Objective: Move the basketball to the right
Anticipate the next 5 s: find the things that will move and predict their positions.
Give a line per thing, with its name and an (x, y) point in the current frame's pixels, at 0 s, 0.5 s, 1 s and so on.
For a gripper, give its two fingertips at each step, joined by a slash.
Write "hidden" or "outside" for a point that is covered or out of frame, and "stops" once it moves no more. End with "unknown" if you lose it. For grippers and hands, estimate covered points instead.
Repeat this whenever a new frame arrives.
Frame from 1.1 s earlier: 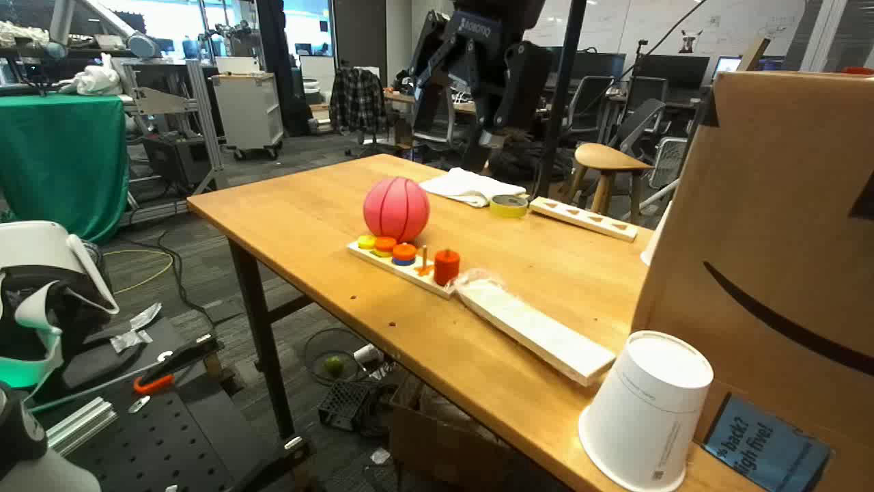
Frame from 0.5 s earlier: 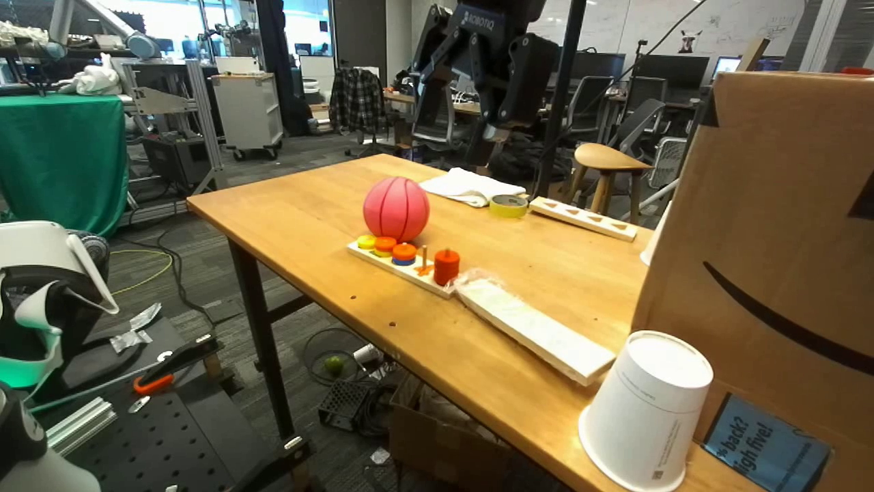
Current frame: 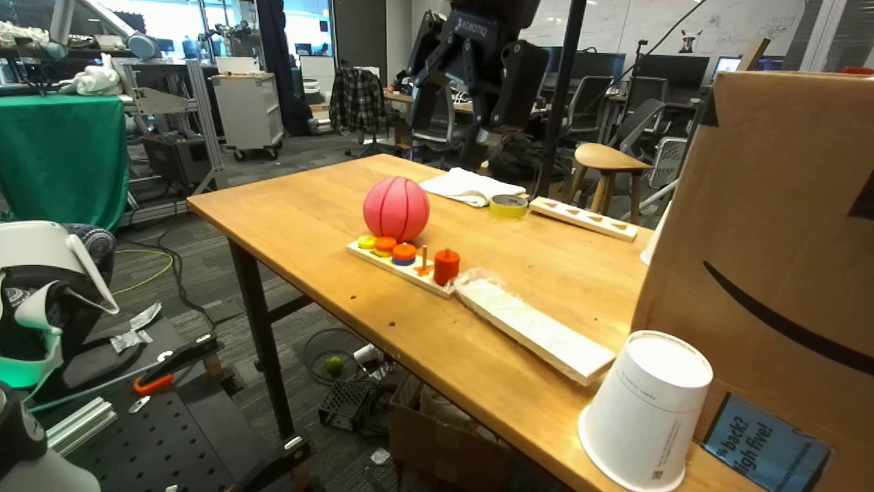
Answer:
pink basketball: (396, 209) (396, 209) (396, 209) (396, 209) (396, 209) (396, 209) (396, 209) (449, 228) (509, 245) (533, 254) (551, 268)
gripper: (469, 169)/(420, 133) (404, 152)/(377, 124) (340, 154)/(330, 136) (319, 143)/(318, 130) (335, 157)/(338, 143) (333, 192)/(338, 179) (355, 207)/(361, 195) (434, 228)/(437, 216) (595, 226)/(588, 211) (550, 165)/(546, 151) (437, 176)/(440, 160)

